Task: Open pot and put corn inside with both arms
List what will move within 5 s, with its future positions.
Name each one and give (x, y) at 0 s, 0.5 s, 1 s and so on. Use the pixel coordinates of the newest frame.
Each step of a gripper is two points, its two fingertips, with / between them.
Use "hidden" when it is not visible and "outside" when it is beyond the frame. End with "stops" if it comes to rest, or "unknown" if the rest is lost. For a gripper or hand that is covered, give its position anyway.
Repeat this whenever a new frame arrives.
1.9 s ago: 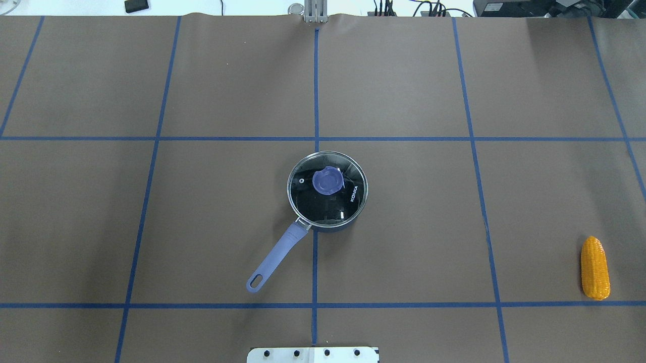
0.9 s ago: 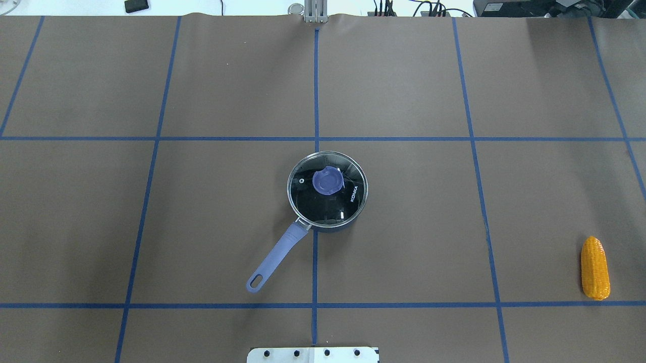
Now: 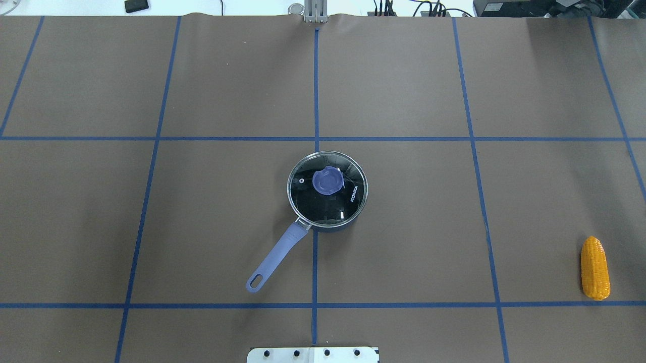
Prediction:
glass lid with blue knob: (327, 188) (327, 188) (327, 188) (327, 188) (327, 188) (327, 188) (327, 188) (327, 188) (327, 188) (327, 188) (311, 174)
robot's left gripper: outside (9, 75)/(42, 87) (143, 99)/(184, 102) (257, 156)/(302, 155) (306, 183)/(349, 181) (309, 190)/(352, 189) (310, 188)/(353, 186) (311, 184)/(353, 183) (310, 182)/(350, 181) (314, 183)/(343, 182) (306, 168)/(337, 168)

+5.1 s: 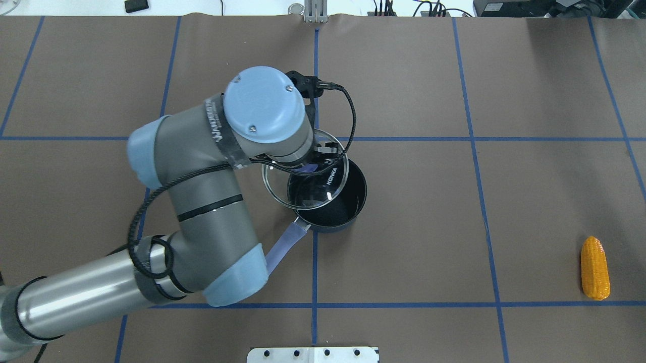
glass lid with blue knob: (306, 169) (201, 152) (90, 159) (33, 195) (26, 212) stops
robot's left gripper: (290, 161)/(321, 163) (191, 137)/(220, 146) (74, 140)/(97, 156) (20, 182)/(37, 199) (12, 200)/(28, 215) (9, 199)/(28, 217) outside/(8, 197) outside outside outside outside
robot's right gripper: outside outside outside outside outside outside outside (630, 116)/outside (609, 156)/outside (609, 216)/outside (595, 241)/(636, 242)

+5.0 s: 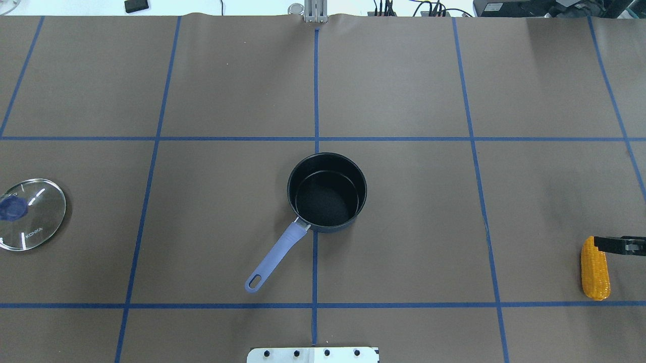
yellow corn cob: (596, 268) (596, 268) (592, 266) (583, 248) (517, 193) (417, 160) (361, 160) (346, 175) (330, 191) (324, 197) (323, 197)
robot's right gripper: (595, 241)/(636, 242) (578, 251)/(618, 252) (573, 259)/(591, 259) (565, 239)/(580, 239) (514, 187)/(528, 189) (405, 141)/(420, 144) (318, 152)/(333, 157) (302, 155)/(335, 165) (353, 95)/(392, 103) (497, 50)/(538, 46) (626, 88)/outside

